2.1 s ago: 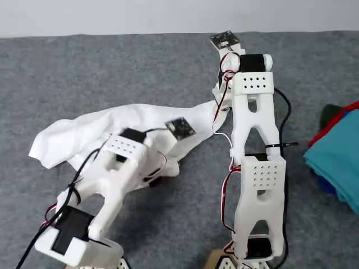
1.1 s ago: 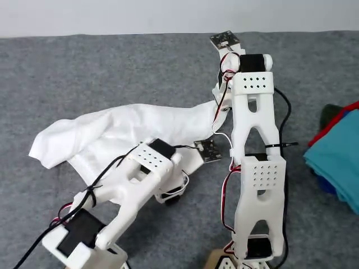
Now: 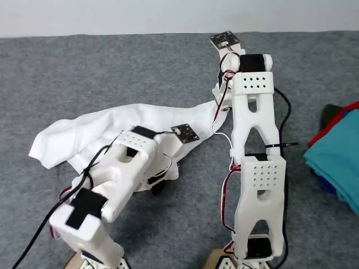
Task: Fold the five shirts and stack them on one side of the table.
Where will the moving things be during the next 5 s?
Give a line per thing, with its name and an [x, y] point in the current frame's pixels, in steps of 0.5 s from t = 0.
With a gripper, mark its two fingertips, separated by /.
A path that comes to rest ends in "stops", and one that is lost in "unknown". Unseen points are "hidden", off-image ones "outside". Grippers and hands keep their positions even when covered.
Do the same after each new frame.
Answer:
white printed T-shirt: [127, 143] [127, 143] [139, 134] [151, 125] [163, 117] [167, 151] [166, 165] [163, 165] [162, 161] [163, 153] [164, 142]
left gripper: [121, 184]/[125, 188] [119, 184]/[122, 187] [101, 151]/[101, 150] [82, 118]/[80, 114] [64, 85]/[59, 77] [18, 145]/[17, 144] [11, 149]/[8, 148] [30, 115]/[22, 108] [47, 91]/[38, 82] [64, 72]/[57, 65] [80, 51]/[73, 45]
right gripper: [227, 105]/[231, 105] [228, 104]/[231, 103] [245, 84]/[252, 82] [263, 64]/[272, 61] [280, 44]/[292, 40] [310, 97]/[327, 93] [310, 114]/[326, 110] [290, 107]/[301, 104] [280, 98]/[288, 96] [276, 89]/[284, 88] [271, 76]/[278, 74]

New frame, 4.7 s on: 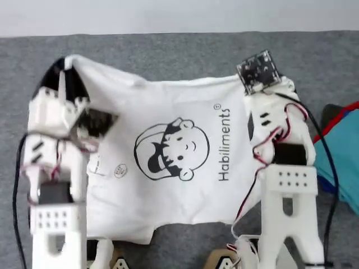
white printed T-shirt: [164, 150] [164, 136] [163, 123] [162, 127] [161, 135] [160, 143] [164, 153] [168, 158] stops
left gripper: [71, 65]/[64, 58] [86, 42]/[79, 37] [100, 18]/[94, 15] [99, 33]/[94, 32] [95, 55]/[92, 55] [95, 78]/[91, 77] [95, 139]/[92, 138] [80, 163]/[76, 161] [77, 165]/[71, 162] [74, 168]/[66, 162] [76, 160]/[67, 154]
right gripper: [274, 86]/[282, 84] [268, 69]/[275, 68] [263, 53]/[268, 52] [262, 68]/[266, 67] [261, 91]/[265, 90] [257, 114]/[261, 113] [256, 140]/[259, 139] [257, 158]/[262, 157] [259, 161]/[265, 158] [260, 163]/[269, 160] [258, 157]/[269, 153]

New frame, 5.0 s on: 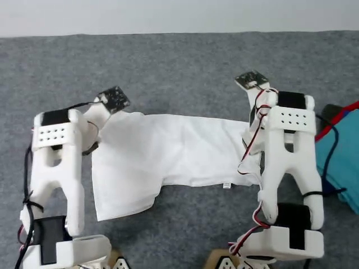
left gripper: [76, 160]/[67, 154] [103, 138]/[93, 135] [114, 131]/[108, 129] [106, 130]/[101, 128] [98, 112]/[94, 111] [98, 128]/[93, 126] [99, 153]/[93, 150] [96, 174]/[91, 171] [93, 191]/[89, 188] [91, 192]/[87, 188] [73, 195]/[69, 192]
right gripper: [258, 157]/[269, 153] [249, 140]/[258, 137] [242, 141]/[248, 139] [249, 137]/[254, 136] [249, 130]/[254, 129] [247, 144]/[252, 143] [245, 161]/[250, 160] [249, 173]/[254, 172] [250, 182]/[254, 181] [239, 182]/[244, 181] [221, 182]/[225, 180]

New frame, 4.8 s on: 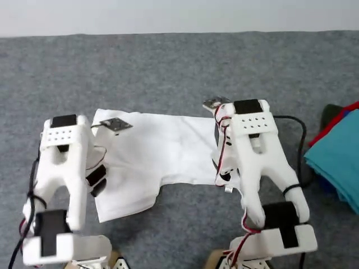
white printed T-shirt: [169, 157] [169, 157] [169, 157] [169, 157] [169, 157] [169, 158] [168, 163] [167, 165] [166, 164] [170, 158] [170, 158]
left gripper: [90, 192]/[86, 189] [48, 199]/[44, 198] [15, 205]/[10, 205] outside outside outside outside outside outside outside outside
right gripper: [233, 182]/[237, 180] [203, 182]/[207, 180] [175, 185]/[178, 181] [150, 198]/[154, 190] [130, 208]/[134, 197] [128, 209]/[132, 197] [128, 210]/[131, 200] [127, 208]/[129, 202] [128, 196]/[130, 193] [134, 174]/[136, 171] [135, 163]/[139, 157]

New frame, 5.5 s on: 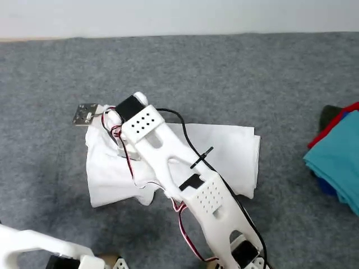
white printed T-shirt: [169, 160] [169, 160] [169, 160] [169, 160] [170, 159] [175, 155] [172, 157] [168, 160] stops
right gripper: [134, 155]/[140, 146] [122, 178]/[128, 168] [117, 193]/[122, 183] [116, 200]/[120, 191] [121, 190]/[123, 187] [135, 160]/[137, 157] [133, 159]/[138, 152] [127, 172]/[134, 162] [116, 200]/[122, 189] [111, 206]/[115, 197] [122, 189]/[124, 186]

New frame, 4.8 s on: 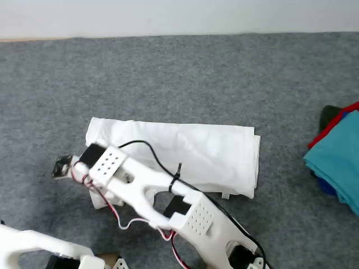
white printed T-shirt: [168, 160] [172, 157] [175, 155] [175, 155] [170, 159] [167, 161] [167, 161] [167, 161] [168, 161] [172, 157] [178, 153]
right gripper: [117, 197]/[119, 194] [129, 177]/[132, 174] [141, 157]/[144, 154] [156, 140]/[161, 135] [152, 148]/[159, 141] [146, 177]/[154, 167] [141, 204]/[147, 193] [130, 215]/[134, 206] [124, 208]/[126, 203] [127, 176]/[130, 173] [147, 150]/[150, 147]

